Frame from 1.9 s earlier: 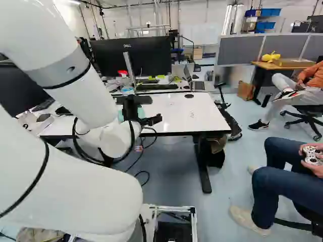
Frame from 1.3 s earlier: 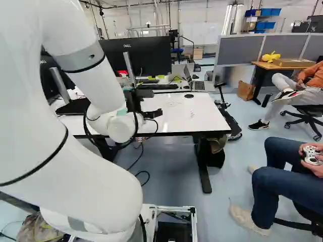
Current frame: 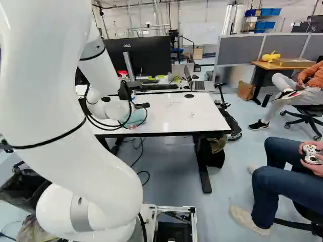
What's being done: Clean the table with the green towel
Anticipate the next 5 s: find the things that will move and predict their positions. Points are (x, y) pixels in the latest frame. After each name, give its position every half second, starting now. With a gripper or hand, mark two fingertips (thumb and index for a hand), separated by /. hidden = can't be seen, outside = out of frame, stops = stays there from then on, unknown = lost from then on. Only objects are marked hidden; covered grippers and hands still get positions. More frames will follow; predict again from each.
green towel: (132, 117) (132, 117) (132, 117) (132, 117) (132, 116) (132, 114) (136, 110) (142, 109) (147, 107) (152, 106) (154, 106)
robot's right gripper: (128, 108)/(148, 106) (125, 111)/(144, 109) (124, 114)/(142, 112) (125, 114)/(141, 112) (133, 113)/(135, 113) (133, 108)/(135, 108) (137, 101)/(139, 101) (144, 100)/(146, 100) (150, 98)/(152, 98) (157, 98)/(159, 98) (160, 99)/(162, 99)

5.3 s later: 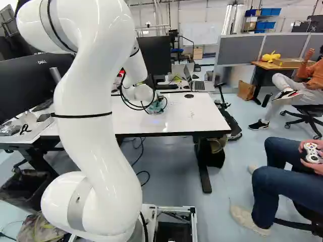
green towel: (155, 106) (155, 106) (155, 106) (156, 106) (161, 106) (167, 105) (172, 105) (171, 106) (167, 107) (164, 107) (162, 107)
robot's right gripper: (160, 100)/(162, 100) (160, 103)/(162, 103) (160, 104)/(162, 104) (161, 104)/(163, 104) (167, 103)/(169, 103) (174, 102)/(175, 102) (180, 102)/(182, 102) (180, 104)/(182, 104) (173, 104)/(175, 105) (167, 105)/(168, 105) (160, 104)/(162, 105)

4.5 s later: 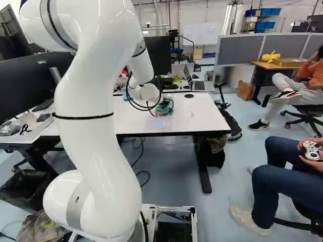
green towel: (164, 107) (162, 107) (159, 106) (161, 104) (166, 103) (169, 106) (166, 107) (163, 108) (158, 108) (156, 108) (155, 108)
robot's right gripper: (167, 105)/(168, 105) (160, 104)/(162, 105) (163, 102)/(164, 102) (169, 101)/(171, 101) (175, 100)/(177, 101) (177, 103)/(179, 103) (171, 104)/(173, 104) (165, 105)/(167, 105) (158, 105)/(160, 105) (156, 104)/(158, 103) (155, 102)/(157, 102)

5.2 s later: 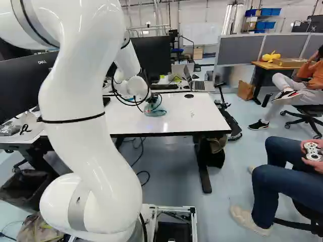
green towel: (155, 108) (153, 111) (150, 112) (153, 115) (160, 115) (166, 115) (173, 115) (178, 116) (179, 118) stops
robot's right gripper: (155, 103)/(156, 103) (153, 105)/(155, 105) (152, 103)/(154, 103) (155, 106)/(157, 106) (162, 105)/(164, 105) (170, 105)/(172, 105) (178, 105)/(180, 105) (182, 107)/(184, 108) (182, 110)/(184, 110) (181, 113)/(183, 113) (181, 115)/(183, 116)

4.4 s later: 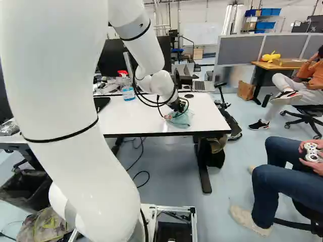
green towel: (179, 118) (180, 118) (180, 118) (181, 117) (186, 116) (188, 117) (186, 118) (183, 118) (179, 118) (181, 116) (184, 114)
robot's right gripper: (181, 113)/(183, 113) (181, 115)/(183, 116) (181, 115)/(183, 115) (187, 112)/(189, 113) (194, 110)/(196, 111) (197, 113)/(199, 114) (191, 115)/(193, 116) (183, 116)/(185, 117) (182, 113)/(184, 113) (187, 110)/(189, 111) (192, 109)/(194, 110)

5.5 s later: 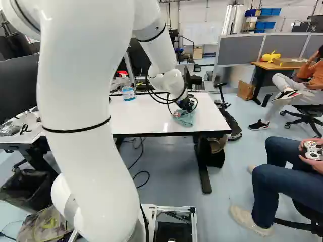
green towel: (184, 117) (180, 118) (176, 119) (173, 119) (170, 120) (170, 120) (176, 119) (183, 118) (186, 118) stops
human hand on the left: (308, 142)/(300, 149) (308, 143)/(301, 150) (308, 144)/(301, 152) (308, 146)/(300, 154) (308, 148)/(300, 156) (308, 148)/(299, 156) (308, 145)/(300, 153) (308, 143)/(300, 150) stops
human hand on the right: (321, 153)/(299, 156) (318, 153)/(299, 158) (316, 154)/(299, 159) (317, 155)/(300, 162) (318, 157)/(301, 165) (319, 157)/(302, 165) (318, 155)/(302, 163) (317, 152)/(301, 160) (317, 151)/(301, 158) stops
robot's right gripper: (189, 113)/(191, 113) (185, 116)/(187, 117) (178, 115)/(180, 115) (177, 112)/(179, 113) (171, 114)/(173, 115) (172, 112)/(174, 113) (181, 109)/(183, 110) (190, 108)/(192, 109) (194, 111)/(196, 111) (193, 113)/(195, 113) (193, 115)/(195, 115)

